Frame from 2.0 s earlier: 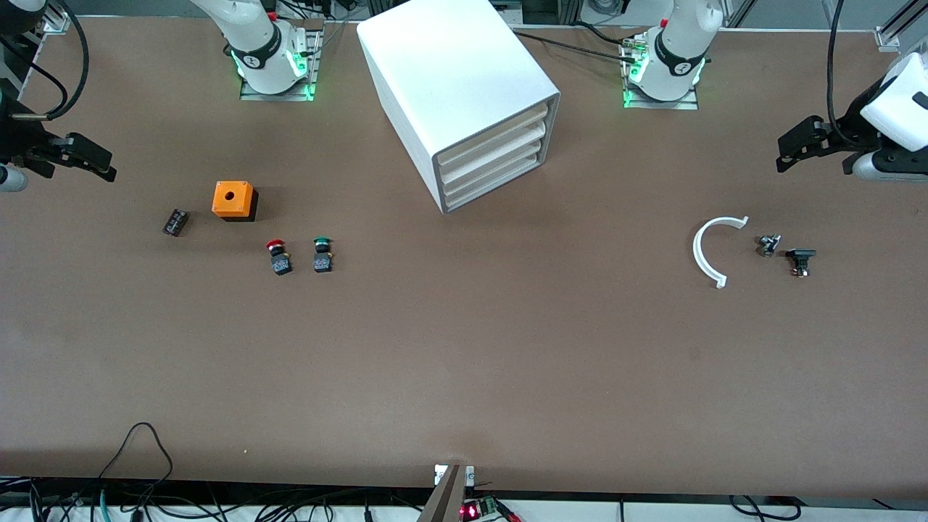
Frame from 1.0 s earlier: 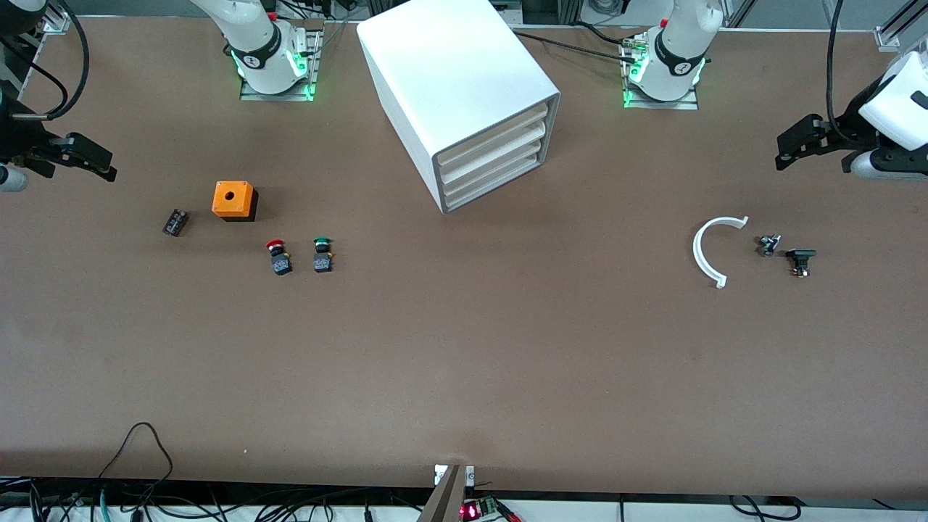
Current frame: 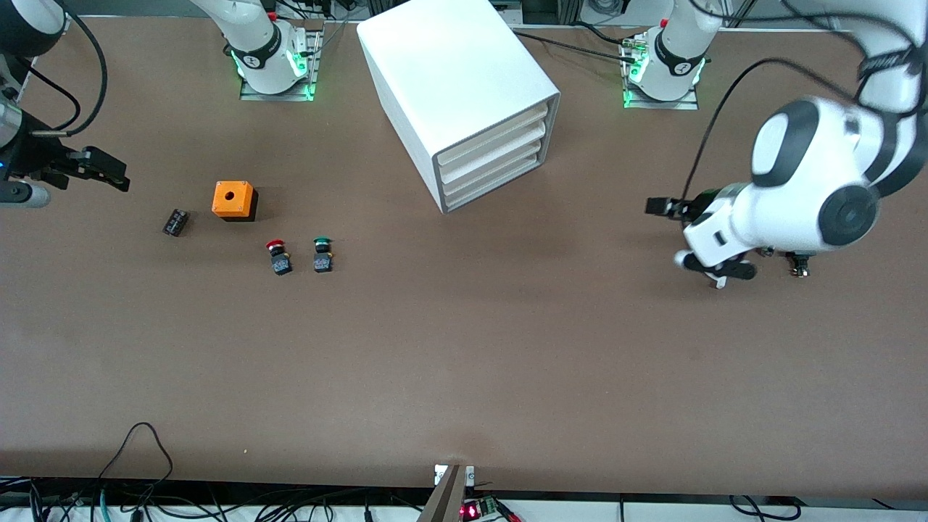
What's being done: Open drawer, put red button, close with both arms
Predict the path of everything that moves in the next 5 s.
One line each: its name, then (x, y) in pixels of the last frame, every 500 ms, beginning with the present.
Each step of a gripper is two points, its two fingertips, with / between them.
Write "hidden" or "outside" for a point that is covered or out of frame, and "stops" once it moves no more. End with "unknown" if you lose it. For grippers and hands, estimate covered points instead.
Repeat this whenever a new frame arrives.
white drawer: (471, 119) (471, 119) (471, 119) (471, 119) (475, 124) (500, 157) (509, 171) (513, 178) stops
robot's left gripper: (648, 208)/(690, 216) (560, 201)/(587, 202) (511, 167)/(536, 170) (503, 151)/(527, 155) (503, 143)/(516, 145) (530, 175)/(538, 176) (554, 213)/(567, 214) (589, 233)/(617, 240) (663, 247)/(694, 255) (753, 196)/(800, 198) (773, 183)/(828, 173)
robot's right gripper: (69, 184)/(125, 187) (115, 203)/(166, 202) (173, 233)/(220, 229) (228, 255)/(270, 248) (243, 259)/(280, 243) (251, 261)/(286, 244) (254, 265)/(289, 250) (258, 264)/(291, 251) (270, 262)/(285, 256) (267, 271)/(283, 265) (261, 287)/(278, 279)

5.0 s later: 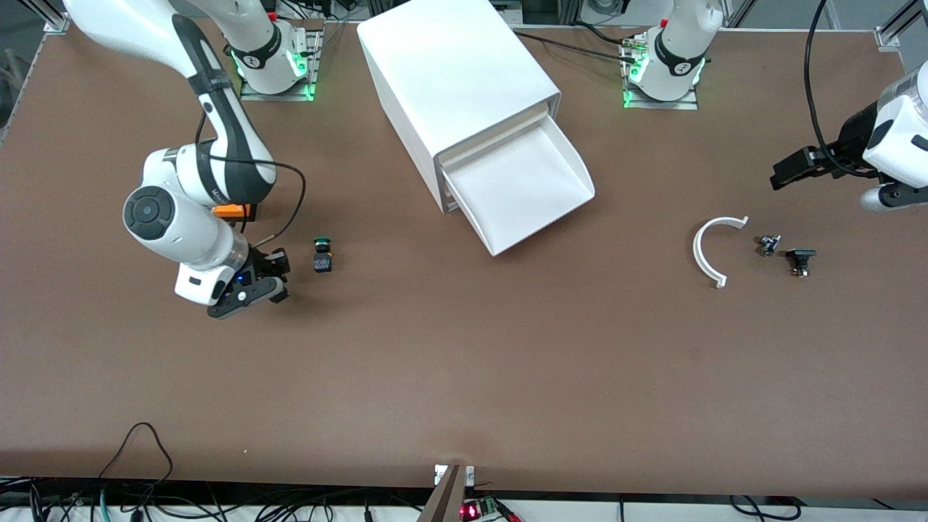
red push button: (276, 265) (349, 233) (423, 201) (496, 169) (502, 179) (505, 187) stops
robot's left gripper: (774, 184)/(829, 174) (780, 196)/(836, 185) (779, 197)/(834, 187) (779, 197)/(834, 187) (779, 198)/(834, 187) (779, 198)/(834, 187) (781, 200)/(836, 189) (755, 224)/(808, 214) (660, 263)/(700, 243) (598, 281)/(629, 258) (558, 261)/(587, 237)
robot's right gripper: (264, 287)/(281, 279) (334, 273)/(349, 260) (424, 226)/(433, 207) (498, 182)/(495, 164) (509, 188)/(503, 173) (505, 197)/(499, 182) (515, 210)/(510, 173) (384, 271)/(419, 232) (267, 267)/(319, 265) (108, 241)/(165, 255) (53, 205)/(111, 213)

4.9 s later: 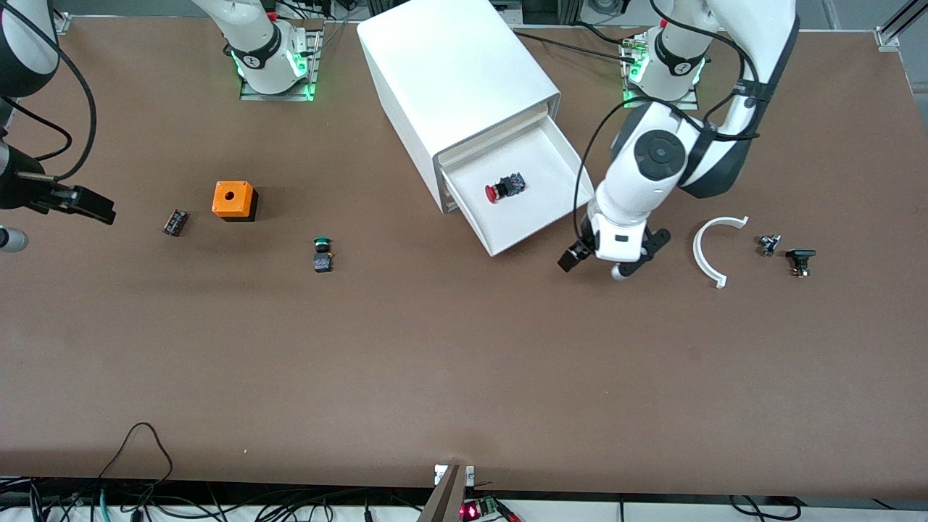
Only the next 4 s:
red push button: (505, 187) (505, 187) (503, 186) (478, 152) hidden hidden hidden hidden hidden
white drawer: (515, 181) (515, 181) (511, 177) (487, 143) (477, 127) (471, 119) stops
robot's left gripper: (567, 267)/(596, 243) (555, 257)/(584, 233) (540, 239)/(571, 218) (501, 201)/(536, 186) (489, 187)/(525, 175) (485, 182)/(520, 170) (543, 234)/(576, 213) (617, 228)/(655, 202) (720, 218)/(767, 198)
robot's right gripper: (52, 209)/(110, 219) (54, 194)/(110, 200) (59, 183)/(115, 187) stops

